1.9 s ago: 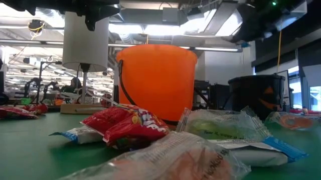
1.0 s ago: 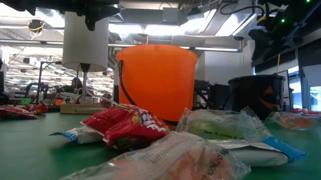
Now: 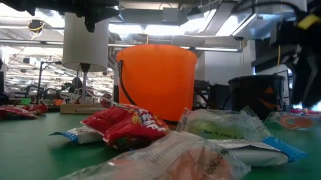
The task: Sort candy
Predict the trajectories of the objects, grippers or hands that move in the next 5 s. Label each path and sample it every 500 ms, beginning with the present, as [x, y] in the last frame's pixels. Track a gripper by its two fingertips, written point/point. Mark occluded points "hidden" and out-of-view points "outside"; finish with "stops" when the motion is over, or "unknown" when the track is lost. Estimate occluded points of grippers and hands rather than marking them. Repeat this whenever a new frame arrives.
clear-wrapped orange candy: [293, 121] [258, 80] [223, 40] [195, 7] hidden hidden hidden hidden hidden hidden hidden
robot's left gripper: [119, 11]/[118, 3] [119, 11]/[118, 3] [119, 10]/[118, 2] [119, 10]/[118, 2] [119, 11]/[118, 4] [118, 16]/[118, 9] [118, 19]/[117, 12] [105, 35]/[106, 30] [61, 67]/[54, 64] [37, 78]/[25, 74] [18, 113]/[7, 118]
robot's right gripper: [305, 107]/[294, 104] [318, 130]/[314, 128] [250, 62]/[250, 62] outside [174, 34]/[174, 34] [163, 60]/[163, 60] [163, 51]/[167, 53] [167, 10]/[171, 14] [169, 5]/[173, 9] stops

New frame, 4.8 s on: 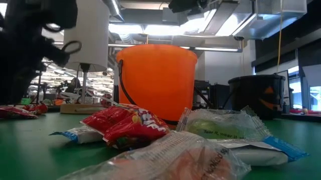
red Skittles packet: [15, 112] [27, 105] [64, 69] [143, 13] [161, 27] hidden hidden hidden hidden hidden hidden
red Skittles packet: [33, 109] [33, 109] [33, 109] [33, 109] [33, 109] [33, 109] [33, 109] [32, 109] [31, 110] [30, 110] [83, 57]
robot's left gripper: [16, 103]/[2, 104] [18, 116]/[7, 122] [57, 70]/[56, 70] outside [157, 25]/[157, 25] [144, 27]/[145, 19] [74, 53]/[73, 51] [39, 101]/[43, 104] [40, 102]/[45, 106] [33, 112]/[37, 115] [76, 79]/[76, 79]
robot's right gripper: [170, 7]/[174, 10] [170, 5]/[173, 10] outside outside outside outside outside outside outside outside outside

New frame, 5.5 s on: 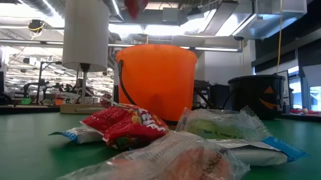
red Skittles packet: [135, 4] [147, 7] [160, 30] [174, 19] [165, 21] hidden hidden hidden hidden hidden hidden
robot's left gripper: outside outside [157, 21]/[157, 21] [171, 9]/[171, 9] [161, 13]/[161, 13] [158, 28]/[158, 23] outside [8, 1]/outside outside outside outside

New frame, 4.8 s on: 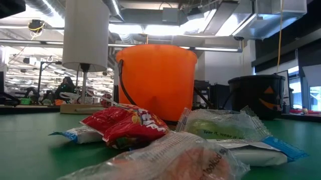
clear-wrapped green candy: hidden hidden hidden hidden hidden hidden hidden hidden [140, 19] [140, 34] hidden
robot's left gripper: outside outside outside outside outside outside outside [118, 8]/[118, 7] [143, 24]/[143, 24] [149, 48]/[149, 47] [153, 57]/[156, 54]

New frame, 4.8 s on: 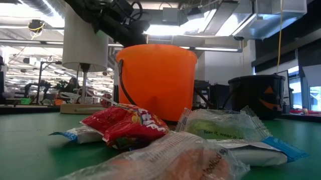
robot's left gripper: [154, 57]/[155, 55] [155, 43]/[157, 39] outside [17, 8]/outside outside outside outside outside outside outside outside

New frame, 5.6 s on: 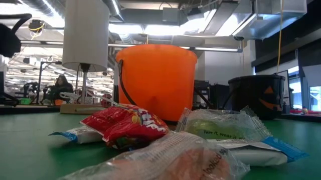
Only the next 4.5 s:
red Skittles packet: hidden hidden hidden [8, 121] [10, 122] [9, 122] [29, 104] [82, 61] [134, 19] [149, 19]
robot's left gripper: outside outside outside [4, 12]/[4, 12] [13, 88]/outside [10, 130]/outside [13, 120]/[3, 121] [73, 43]/[70, 42] [146, 5]/[145, 3] [157, 19]/[157, 17]

